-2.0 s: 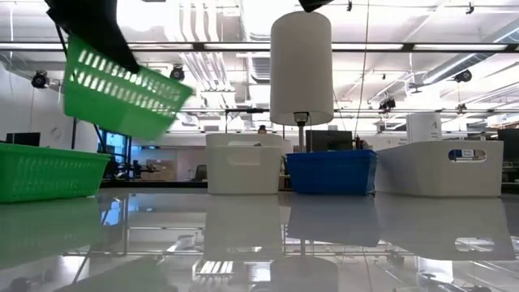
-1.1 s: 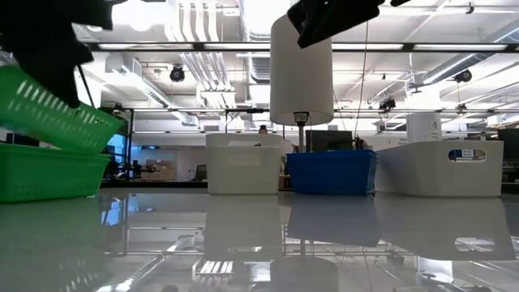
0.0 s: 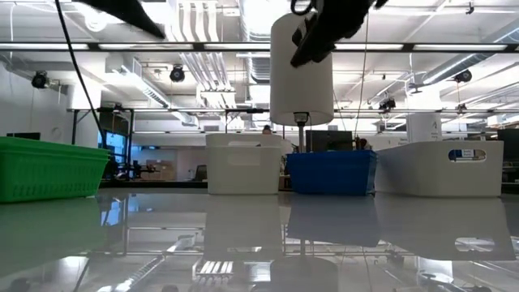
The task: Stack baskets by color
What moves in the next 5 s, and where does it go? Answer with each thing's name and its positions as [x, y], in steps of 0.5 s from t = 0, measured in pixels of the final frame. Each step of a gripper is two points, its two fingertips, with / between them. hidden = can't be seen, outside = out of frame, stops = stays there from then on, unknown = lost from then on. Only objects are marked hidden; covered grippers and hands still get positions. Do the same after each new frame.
white basket with handle slots: [440, 169] [440, 169] [440, 169] [440, 169] [429, 140] [398, 96] [352, 57] [277, 64] [252, 103] [248, 120] [244, 136]
robot's left gripper: [160, 42]/[159, 42] outside outside outside outside outside outside outside outside stops
robot's right gripper: [298, 56]/[292, 63] [344, 114]/[341, 115] [446, 134]/[431, 134] [476, 170]/[468, 169] [459, 143]/[459, 143] [406, 84]/[406, 84] [373, 30]/[373, 30] [288, 50]/[288, 50] [268, 103]/[268, 103] [257, 112]/[257, 112] [251, 112]/[250, 110]

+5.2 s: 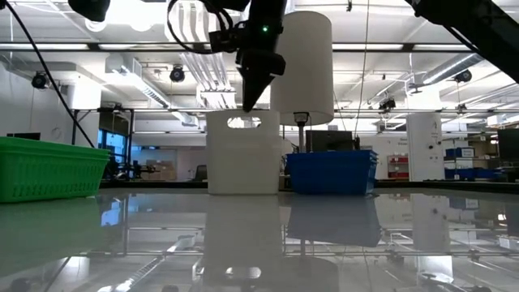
white basket with handle slots: [242, 141] [243, 148] stops
robot's left gripper: outside outside outside outside outside [112, 28]/[102, 25] [100, 8]/[100, 8] [104, 42]/[104, 41] [106, 66]/[106, 66] stops
robot's right gripper: [247, 110]/[246, 108] [239, 110]/[239, 110] [217, 130]/[217, 130] [217, 124]/[217, 124] [215, 83]/[215, 83] [304, 68]/[304, 68] [370, 58]/[370, 58] [408, 63]/[408, 63] stops

